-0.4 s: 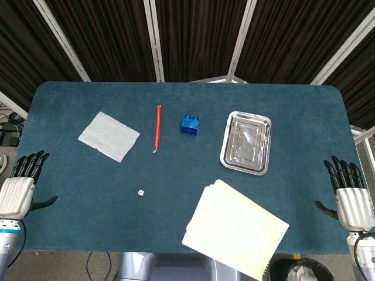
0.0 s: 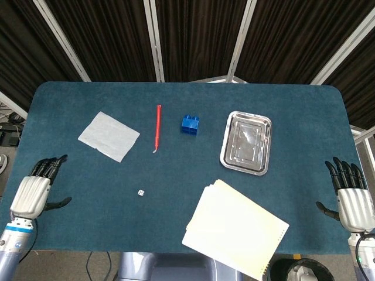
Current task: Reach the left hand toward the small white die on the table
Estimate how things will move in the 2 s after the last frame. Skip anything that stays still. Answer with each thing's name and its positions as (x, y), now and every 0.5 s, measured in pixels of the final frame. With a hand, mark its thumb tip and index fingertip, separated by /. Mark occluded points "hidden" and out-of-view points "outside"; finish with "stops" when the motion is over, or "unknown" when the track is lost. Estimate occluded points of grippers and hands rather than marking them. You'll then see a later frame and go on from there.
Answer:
left robot hand: (71, 198)/(67, 156) (116, 218)/(135, 187) (121, 219)/(139, 190) (118, 220)/(135, 191) (109, 221)/(126, 191)

